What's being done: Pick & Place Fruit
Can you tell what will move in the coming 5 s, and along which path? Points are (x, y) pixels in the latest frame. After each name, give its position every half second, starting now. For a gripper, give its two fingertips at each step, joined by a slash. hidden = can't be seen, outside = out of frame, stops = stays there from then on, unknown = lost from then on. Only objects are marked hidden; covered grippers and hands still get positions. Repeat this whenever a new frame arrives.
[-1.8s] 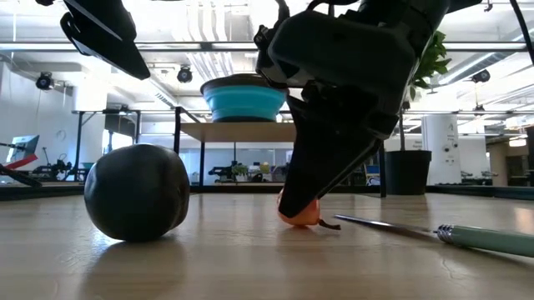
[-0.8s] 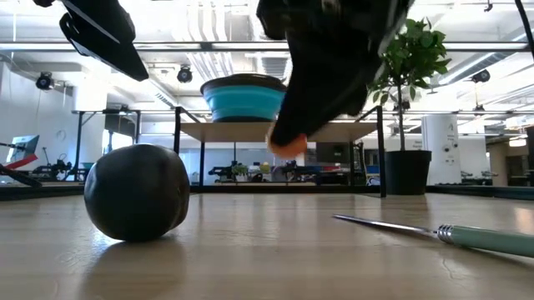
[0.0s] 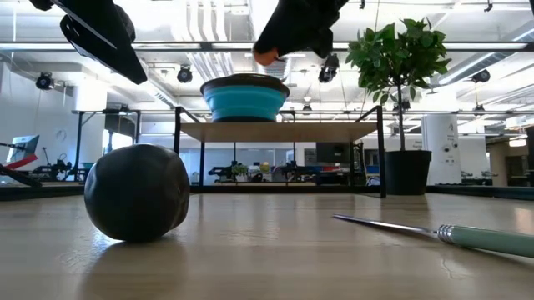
small orange fruit: (265, 53) (270, 43) (259, 33) (264, 58) hidden hidden hidden hidden hidden hidden hidden
robot's left gripper: (141, 79)/(125, 43) (134, 92)/(119, 62) (136, 93)/(122, 64) (142, 95)/(132, 69) (144, 97)/(136, 71) (146, 97)/(140, 72) (145, 98)/(140, 71) (145, 92)/(143, 59) (171, 61)/(159, 8) (161, 47)/outside (171, 38)/outside
robot's right gripper: (258, 53)/(262, 59) (263, 42)/(266, 46) (253, 31)/(256, 35) (257, 56)/(260, 59) (260, 78)/(264, 81) (261, 85)/(268, 88) (262, 73)/(273, 79) (285, 43)/(293, 51) (311, 5)/(315, 14) outside/(333, 3) outside/(335, 2)

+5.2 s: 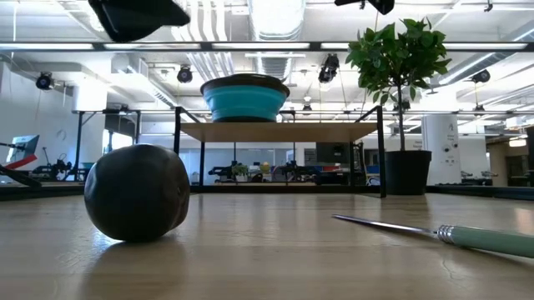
robot's left gripper: (182, 20)/outside (215, 18)/outside (209, 46)/outside (182, 74)/outside (155, 98)/(208, 28) (143, 128)/(199, 75) (137, 160)/(199, 110) (127, 175)/(195, 134) (111, 190)/(180, 154) (106, 212)/(174, 185) (104, 223)/(169, 200)
robot's right gripper: outside/(335, 3) (342, 2)/(345, 15) (345, 6)/(346, 17) (345, 7)/(346, 15) (345, 9)/(346, 14) (345, 8)/(346, 14) (344, 8)/(346, 17) (344, 9)/(345, 16) (344, 10)/(345, 14) (344, 9)/(345, 15) (342, 6)/(343, 15)

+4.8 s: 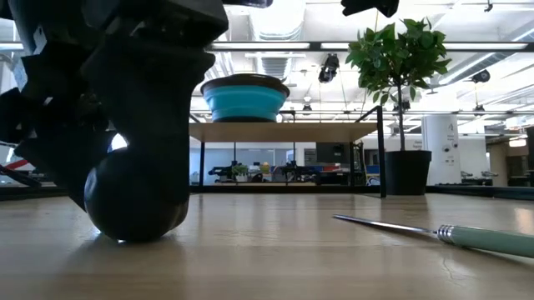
dark round plum: (137, 193) (135, 189) (132, 186) (130, 182) (184, 116) (238, 50) (243, 40) (249, 37) (251, 43) (241, 59) hidden
robot's left gripper: (108, 221)/(173, 198) (106, 223)/(171, 201) (109, 224)/(158, 208) (117, 212)/(151, 198) (185, 139)/(212, 114) (234, 75)/(252, 49) (243, 54)/(256, 33) (246, 52)/(259, 37) (248, 54)/(262, 42) (235, 71)/(250, 63) (232, 79)/(248, 72)
robot's right gripper: (342, 6)/(343, 14) (341, 5)/(343, 15) (342, 7)/(343, 13) (342, 8)/(342, 12) (346, 1)/(346, 3) (358, 0)/(358, 3) (369, 5)/(369, 8) (382, 36)/(382, 36) (393, 64)/(393, 64) stops

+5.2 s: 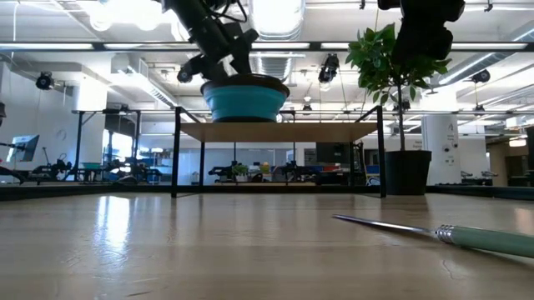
robot's left gripper: (234, 89)/(250, 83) (235, 92)/(252, 86) (240, 67)/(256, 58) (244, 60)/(259, 49) (244, 48)/(256, 32) (208, 65)/(216, 47) (180, 93)/(189, 78) (184, 92)/(192, 76) stops
robot's right gripper: (393, 64)/(393, 64) (391, 64)/(391, 64) (391, 67)/(391, 67) (398, 63)/(398, 63) (408, 54)/(408, 54) (408, 45)/(408, 45) (459, 44)/(459, 44) (526, 49)/(527, 49) outside outside (509, 170)/outside

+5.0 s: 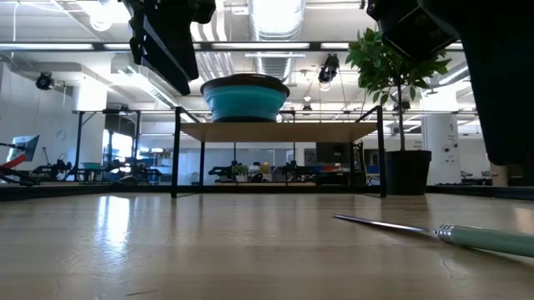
green-handled knife: (451, 234) (451, 234) (451, 234) (454, 232) (461, 228) (464, 227) (464, 227) (462, 227) (458, 227) (447, 228) (437, 229)
robot's left gripper: (186, 92)/(194, 77) (186, 92)/(195, 78) (187, 92)/(195, 78) (187, 92)/(195, 78) (187, 92)/(195, 78) (187, 92)/(195, 78) (182, 91)/(187, 73) (191, 98)/(186, 60) (203, 117)/(174, 95) (254, 168)/(230, 178) (290, 196)/(266, 222)
robot's right gripper: (509, 170)/outside (475, 186)/(502, 202) (470, 237)/(505, 248) (494, 271)/(525, 272) outside outside outside outside outside outside (532, 290)/(525, 282)

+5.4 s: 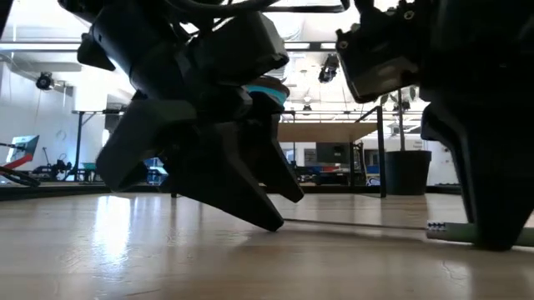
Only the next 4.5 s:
green-handled knife: (428, 230) (414, 229) (404, 228) (396, 219) (388, 201) (385, 192) (385, 187) (389, 186) (395, 159) (402, 94)
robot's left gripper: (292, 203)/(272, 231) (278, 219)/(262, 237) (266, 232)/(261, 237) (255, 238)/(252, 240) (245, 237)/(245, 238) (242, 235)/(242, 235) (241, 234)/(240, 235) (248, 203)/(240, 207) (231, 192)/(213, 197) (224, 113)/(209, 107)
robot's right gripper: (491, 285)/(486, 280) (447, 277)/(445, 274) (433, 277)/(431, 275) (425, 260)/(424, 259) (414, 240)/(411, 239) (449, 238)/(444, 235) (449, 220)/(447, 219) (457, 219)/(456, 219) (483, 207)/(481, 207) (479, 124)/(477, 125)

